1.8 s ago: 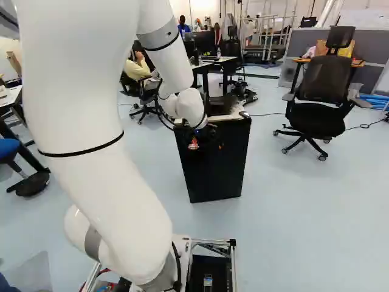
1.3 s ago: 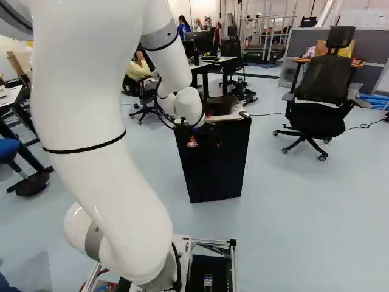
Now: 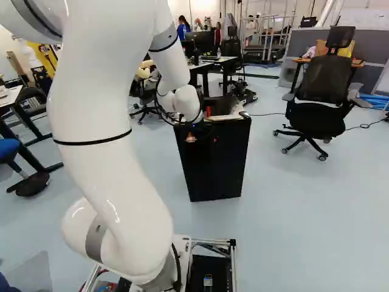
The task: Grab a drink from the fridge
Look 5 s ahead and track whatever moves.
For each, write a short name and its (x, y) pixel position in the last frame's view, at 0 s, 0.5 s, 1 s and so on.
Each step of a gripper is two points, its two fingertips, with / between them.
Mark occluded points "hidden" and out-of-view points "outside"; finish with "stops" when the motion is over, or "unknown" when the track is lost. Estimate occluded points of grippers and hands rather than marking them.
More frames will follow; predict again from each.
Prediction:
black two-finger gripper: (196, 132)/(215, 130) (195, 132)/(214, 130) (195, 133)/(214, 130) (195, 133)/(215, 131) (196, 134)/(216, 133) (193, 126)/(213, 128) (196, 120)/(216, 122) (199, 114)/(219, 115) (199, 109)/(219, 110) (199, 107)/(219, 108) (200, 106)/(219, 106)

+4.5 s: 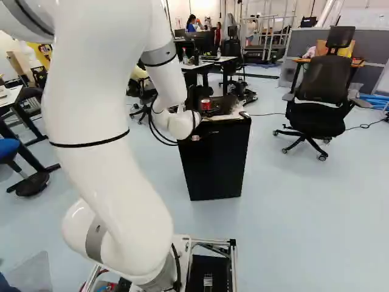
red soda can: (206, 108) (206, 108) (206, 108) (206, 108) (206, 107) (205, 104) (205, 100) (205, 100) (205, 100) (204, 101) (201, 102)
black two-finger gripper: (199, 107)/(219, 108) (200, 106)/(219, 106) (200, 107)/(220, 107) (201, 108)/(218, 108) (200, 107)/(215, 107) (199, 104)/(212, 104) (199, 100)/(212, 100) (199, 100)/(212, 100) (199, 100)/(212, 100) (198, 101)/(212, 101) (195, 102)/(209, 102)

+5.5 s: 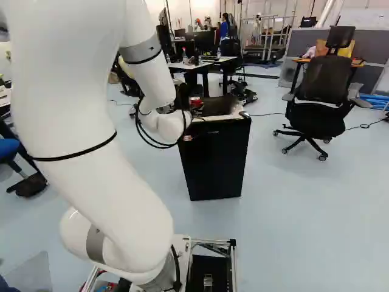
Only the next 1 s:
red soda can: (195, 106) (188, 116) (181, 125)
black two-finger gripper: (188, 106)/(203, 106) (181, 115)/(196, 115) (173, 125)/(189, 125)

